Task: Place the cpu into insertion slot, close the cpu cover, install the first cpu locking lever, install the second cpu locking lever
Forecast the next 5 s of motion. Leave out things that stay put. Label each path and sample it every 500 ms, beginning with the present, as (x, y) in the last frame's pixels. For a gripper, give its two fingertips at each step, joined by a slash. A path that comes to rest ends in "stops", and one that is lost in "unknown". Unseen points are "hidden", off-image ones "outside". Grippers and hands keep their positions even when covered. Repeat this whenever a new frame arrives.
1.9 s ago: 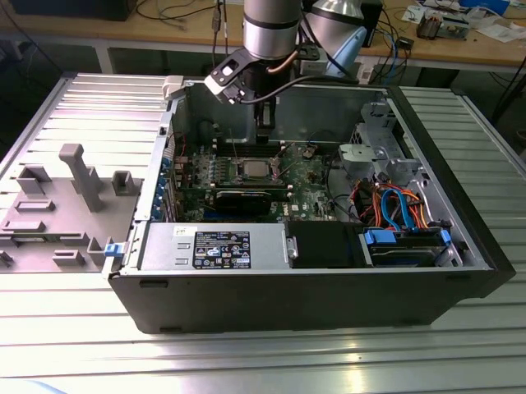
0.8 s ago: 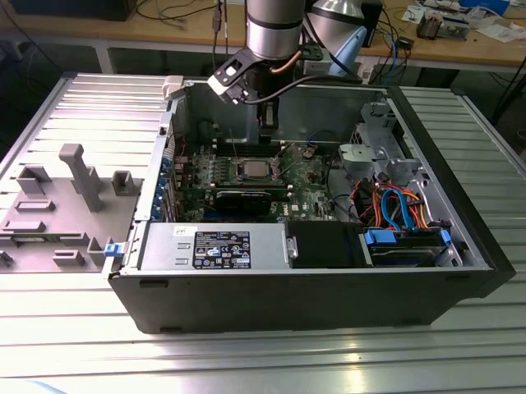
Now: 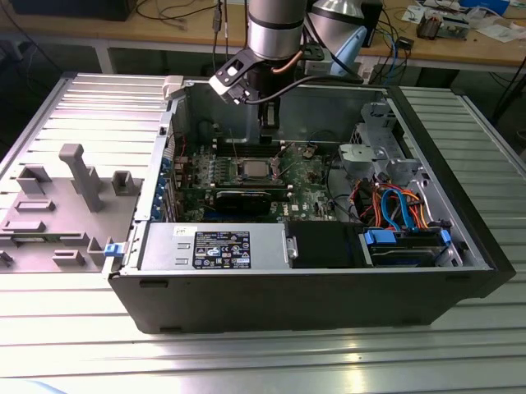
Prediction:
gripper: (265, 143)/(265, 142) (266, 143)/(266, 142) (267, 142)/(267, 141) (268, 142)/(268, 141) (270, 142)/(270, 141) (271, 142)/(271, 142) (275, 142)/(275, 142) stops

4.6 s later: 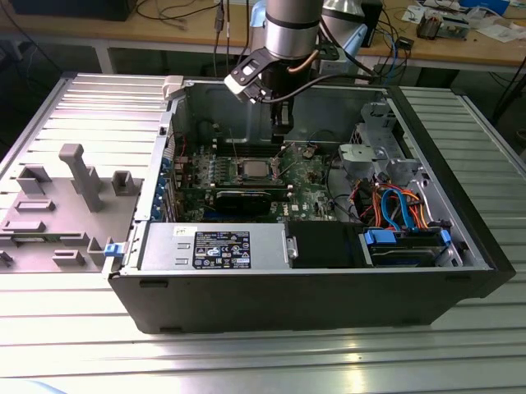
gripper: (277, 142)/(277, 142) (278, 142)/(278, 142) (278, 142)/(278, 142) (279, 142)/(279, 142) (279, 142)/(279, 142) (288, 143)/(288, 143) (296, 144)/(296, 144) (304, 145)/(304, 145) (308, 147)/(308, 147) (308, 151)/(308, 150) (308, 152)/(308, 152)

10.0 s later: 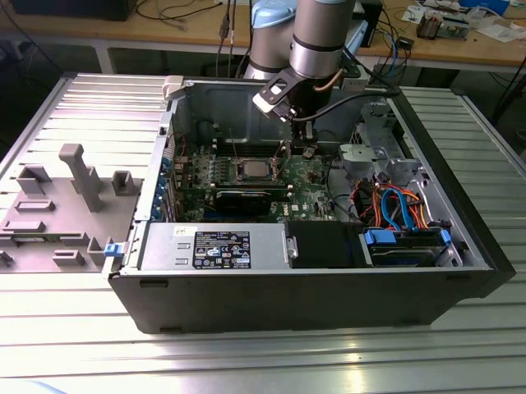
gripper: (297, 153)/(297, 152) (296, 153)/(296, 153) (295, 153)/(295, 153) (295, 153)/(295, 153) (293, 153)/(293, 153) (293, 153)/(292, 153) (292, 153)/(292, 153) (290, 154)/(290, 154) stops

